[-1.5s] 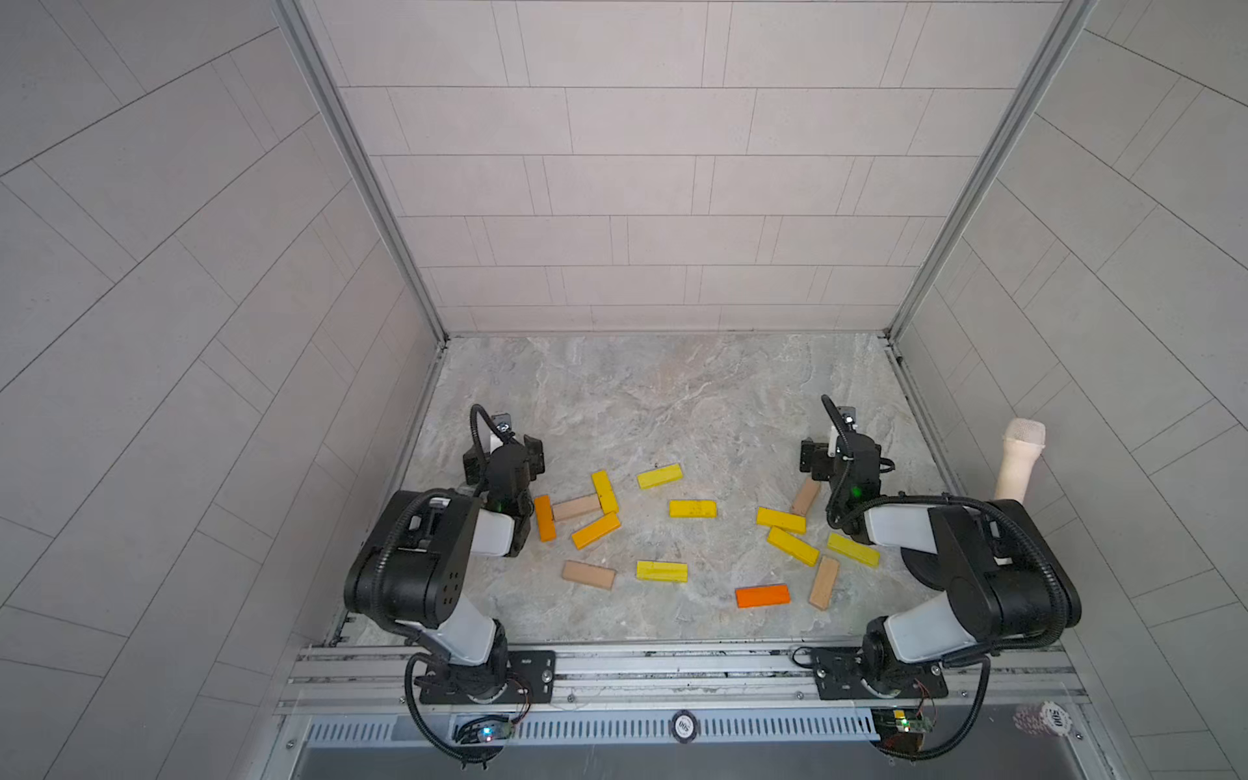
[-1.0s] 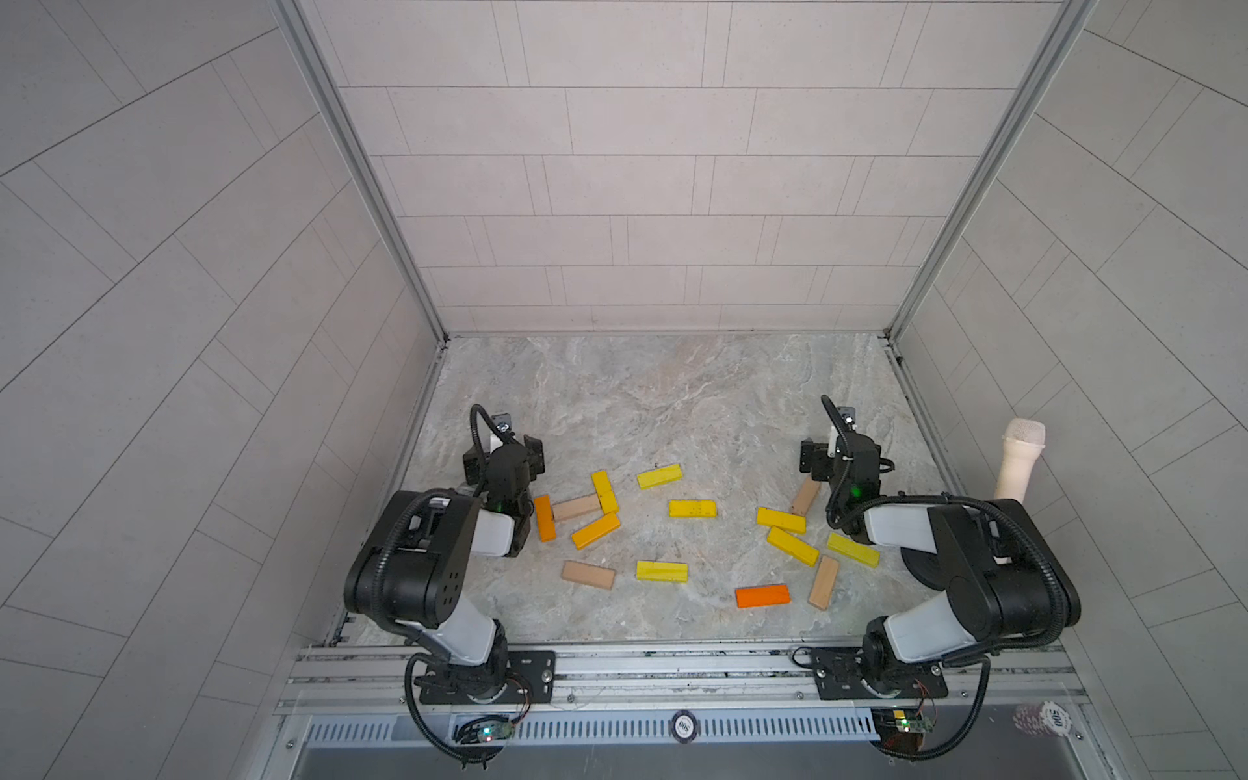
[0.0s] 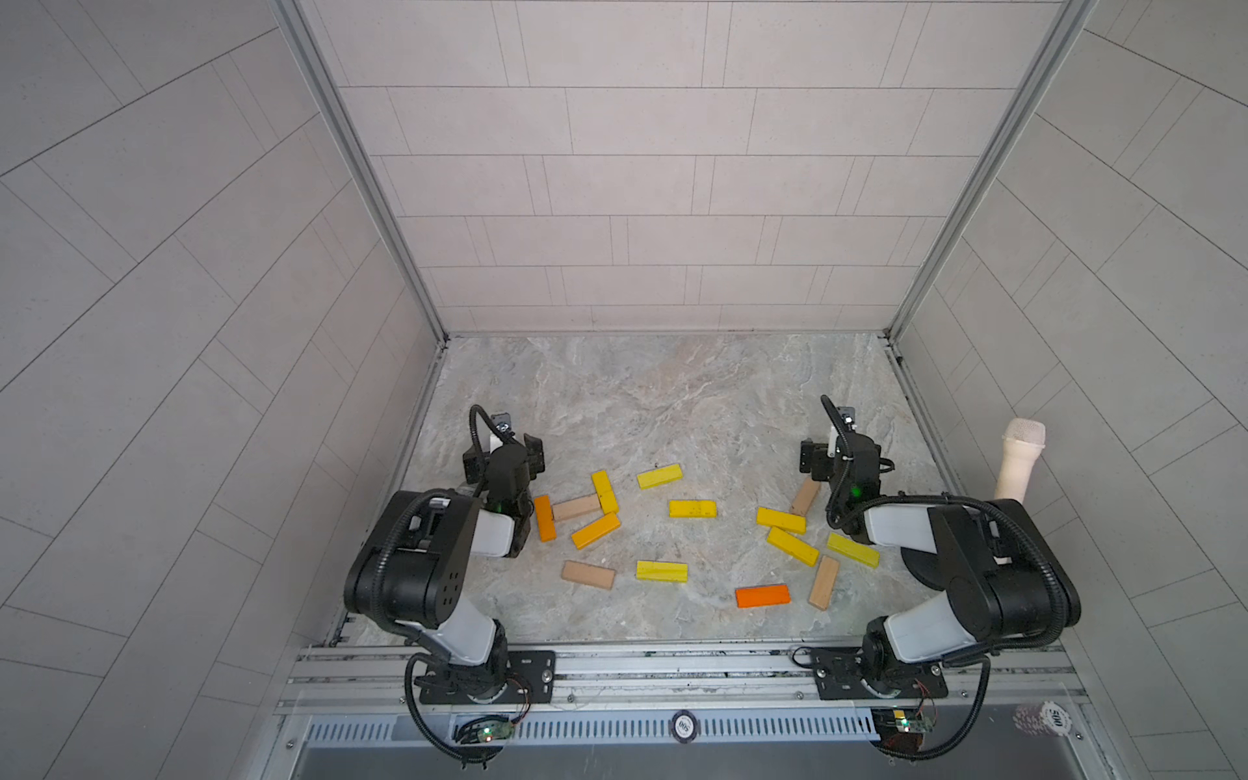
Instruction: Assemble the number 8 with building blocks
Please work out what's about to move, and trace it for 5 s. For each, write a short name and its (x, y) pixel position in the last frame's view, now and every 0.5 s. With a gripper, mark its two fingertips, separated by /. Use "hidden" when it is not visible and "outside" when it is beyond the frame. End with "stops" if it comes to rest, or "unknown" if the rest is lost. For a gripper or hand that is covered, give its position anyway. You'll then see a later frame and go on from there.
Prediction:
golden yellow block: (605, 491) (605, 491) (605, 491) (605, 491) (605, 491) (605, 491) (605, 491) (602, 484) (589, 448) stops
left gripper: (474, 460)/(536, 448) (488, 453)/(549, 442) (503, 445)/(561, 436) (517, 447)/(570, 441) (532, 461)/(575, 458) (565, 482)/(603, 478) (585, 488)/(616, 484) (590, 478)/(614, 475) (579, 440)/(600, 440) stops
right gripper: (807, 456)/(864, 464) (789, 446)/(845, 447) (770, 435)/(825, 430) (750, 447)/(801, 436) (727, 485)/(772, 469) (714, 504)/(757, 486) stops

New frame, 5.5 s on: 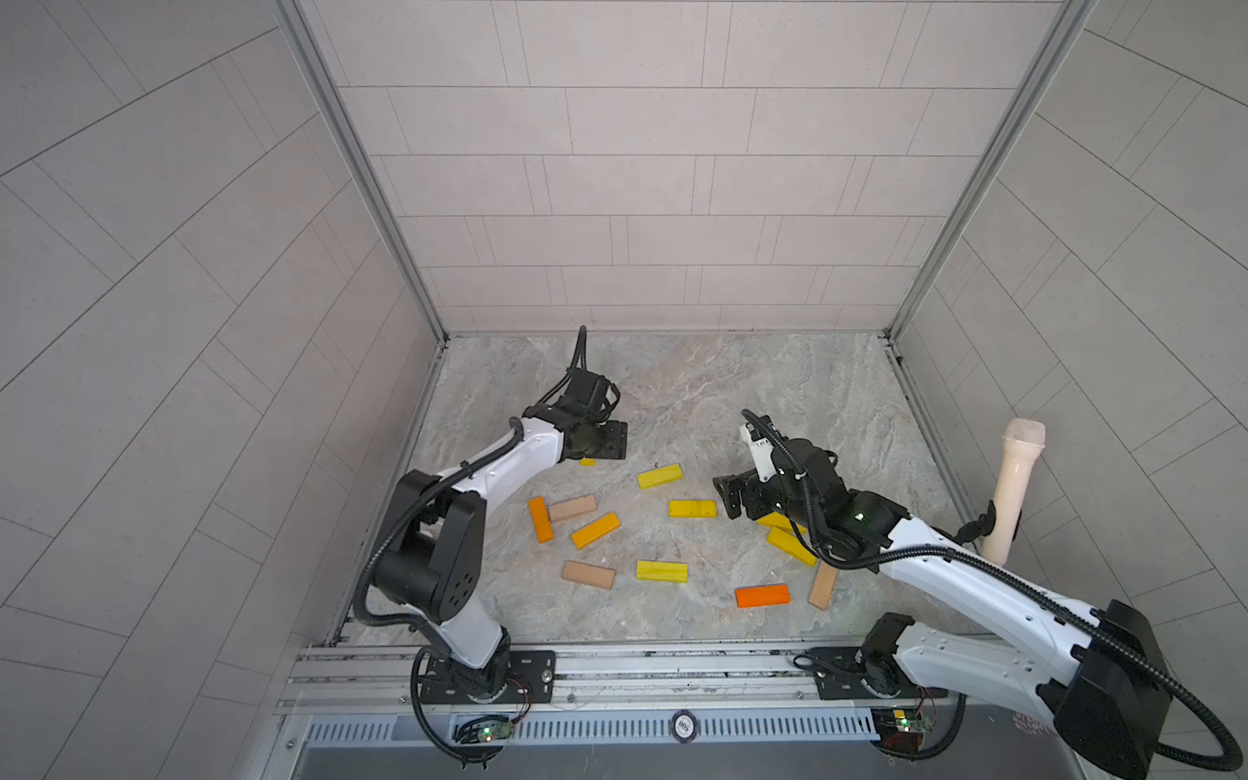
bright yellow block: (659, 476) (659, 476) (659, 476) (659, 476) (659, 476) (660, 476) (657, 473) (647, 465) (635, 455) (625, 445) (620, 439)
left gripper: (577, 443)/(616, 447) (614, 447)/(649, 468) (648, 458)/(672, 485) (655, 461)/(671, 490) (655, 463)/(665, 490) (656, 465)/(663, 488) (652, 463)/(657, 484) (642, 455)/(645, 476) (631, 445)/(633, 465) (621, 435)/(623, 455) (616, 429)/(618, 448)
right gripper: (723, 497)/(766, 487) (743, 501)/(786, 491) (747, 511)/(788, 501) (741, 519)/(784, 507) (741, 519)/(784, 507) (741, 519)/(784, 507) (741, 519)/(784, 507) (740, 519)/(782, 506) (738, 520)/(779, 505) stops

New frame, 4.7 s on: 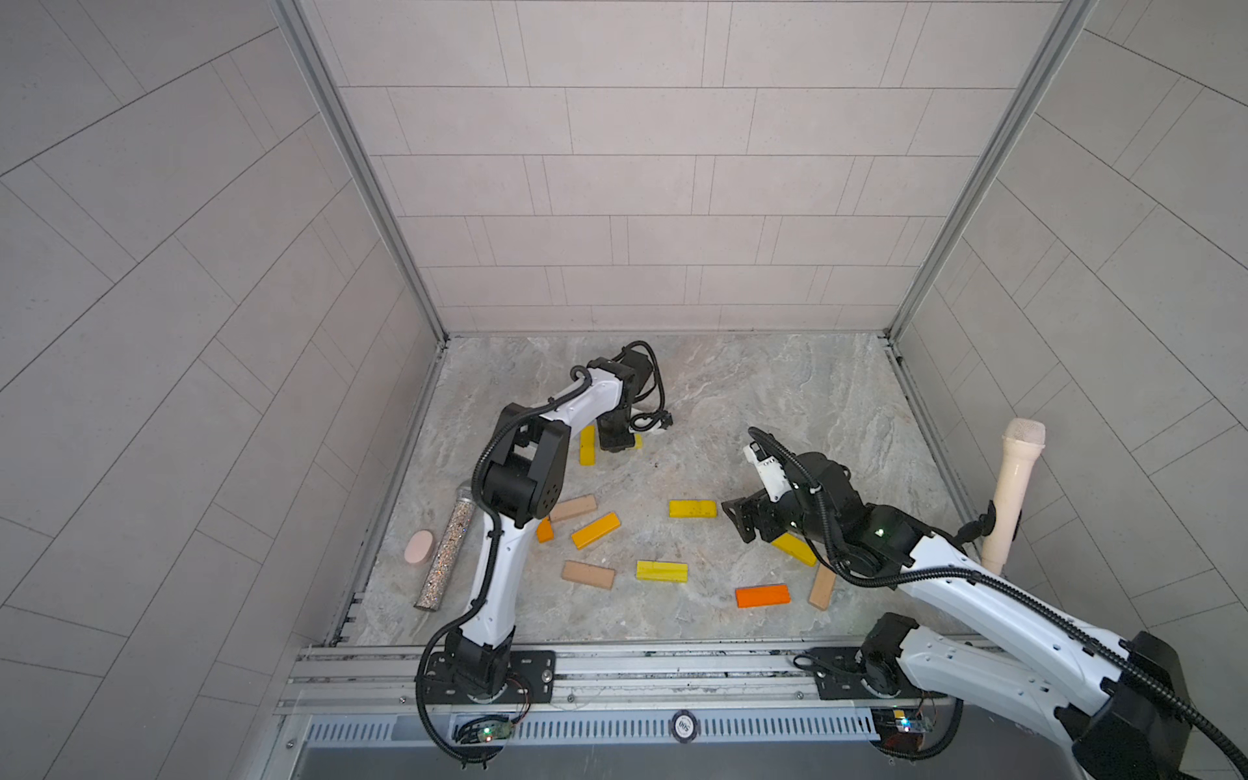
left gripper: (618, 433)/(620, 452) (614, 427)/(616, 445) (613, 424)/(614, 442) (612, 420)/(612, 442) (612, 417)/(612, 444) (613, 437)/(628, 469) (608, 473)/(633, 503) (597, 484)/(623, 513) (587, 491)/(610, 520) (578, 490)/(596, 517) (571, 491)/(591, 519)

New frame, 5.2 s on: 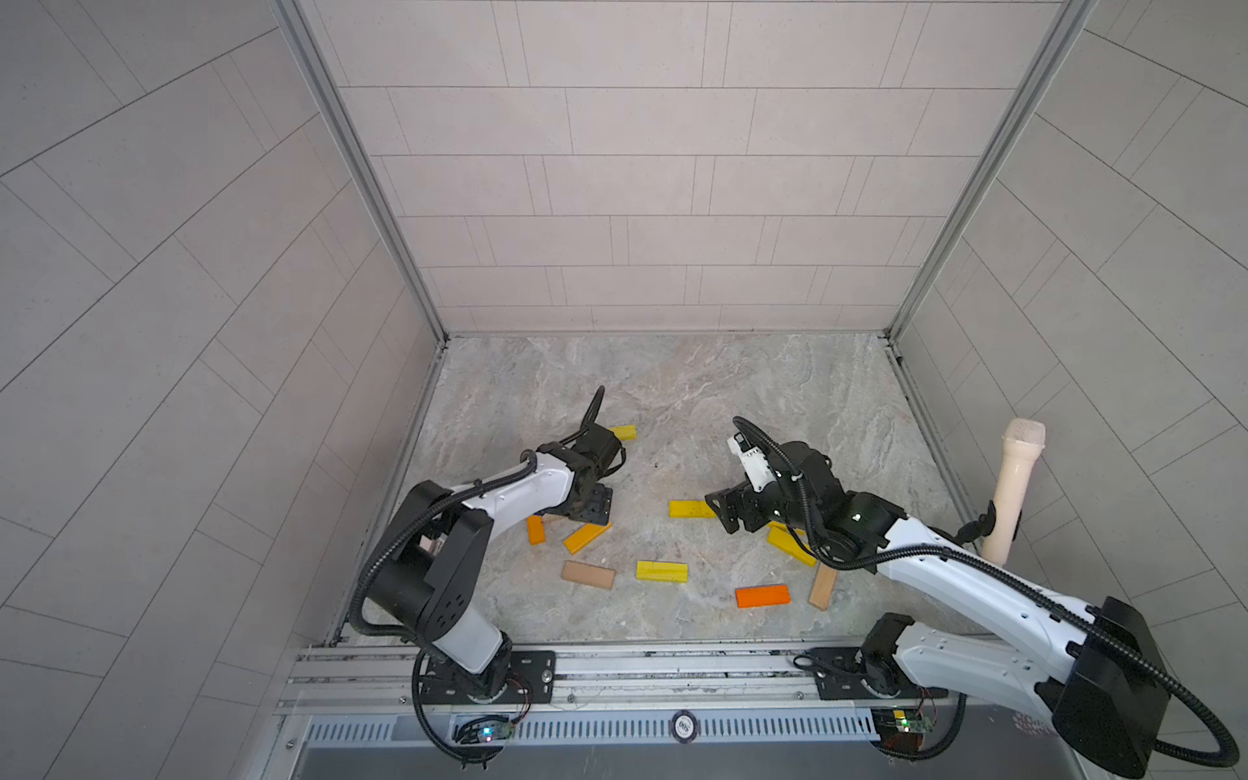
natural wood block: (564, 507) hidden (565, 505) (570, 499) (571, 493) (573, 496) (584, 501) (602, 499) (617, 488) (625, 477) (623, 469)
left gripper: (571, 491)/(591, 521) (565, 493)/(577, 521) (571, 491)/(579, 515) (576, 486)/(585, 506) (577, 478)/(588, 496) (579, 479)/(592, 495) (586, 485)/(601, 500) (603, 484)/(617, 501) (622, 475)/(630, 493) (631, 465)/(635, 485) (630, 457)/(632, 477)

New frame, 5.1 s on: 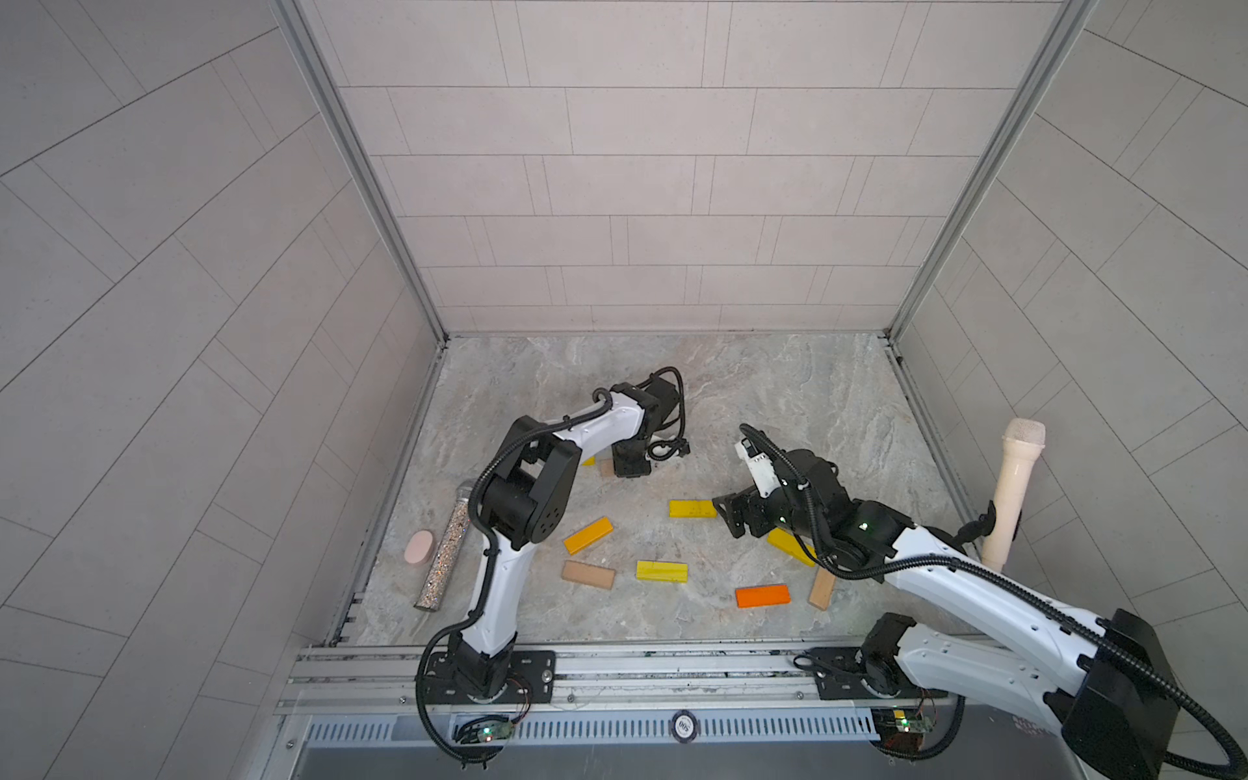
left gripper: (630, 456)/(632, 476) (624, 452)/(626, 472) (624, 451)/(626, 474) (616, 443)/(631, 471) (602, 440)/(614, 456) (586, 439)/(592, 438) stops
right gripper: (723, 515)/(764, 499) (723, 515)/(764, 499) (722, 515)/(763, 499) (712, 504)/(753, 488) (682, 486)/(718, 469) (648, 466)/(677, 447) (627, 456)/(653, 436) (617, 452)/(640, 431) (608, 448)/(629, 427) stops

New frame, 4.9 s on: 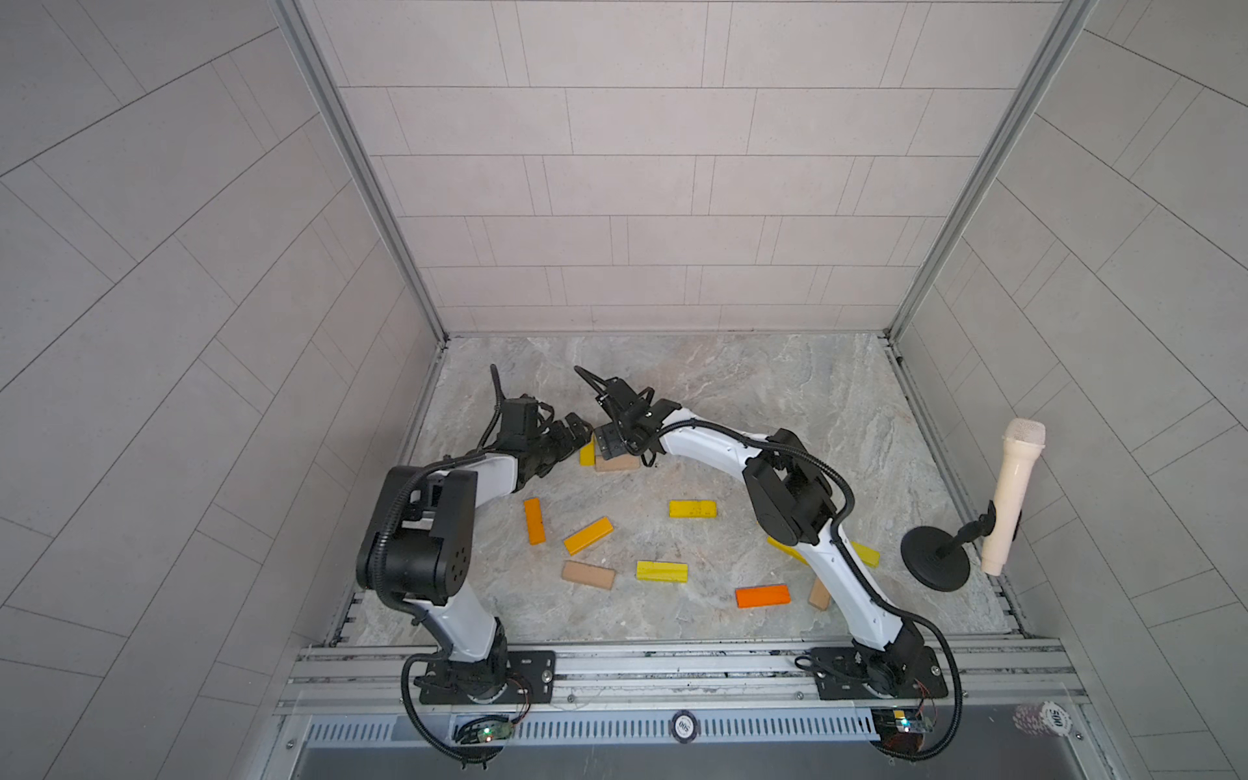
orange block: (534, 521) (534, 521) (534, 521) (534, 521) (534, 521) (534, 521) (534, 521) (535, 521) (544, 519) (564, 502) (581, 487)
left gripper: (581, 441)/(585, 433) (581, 441)/(585, 433) (581, 442)/(585, 434) (570, 458)/(576, 446) (530, 497)/(564, 484) (515, 515)/(558, 504) (517, 517)/(561, 508) (516, 526)/(556, 517) (530, 523)/(557, 518) (552, 504)/(577, 501) (569, 489)/(593, 487)
right gripper: (603, 447)/(624, 425) (603, 445)/(624, 423) (603, 446)/(624, 425) (612, 450)/(638, 430) (645, 474)/(677, 454) (679, 482)/(718, 468) (691, 483)/(731, 473) (694, 497)/(735, 486) stops

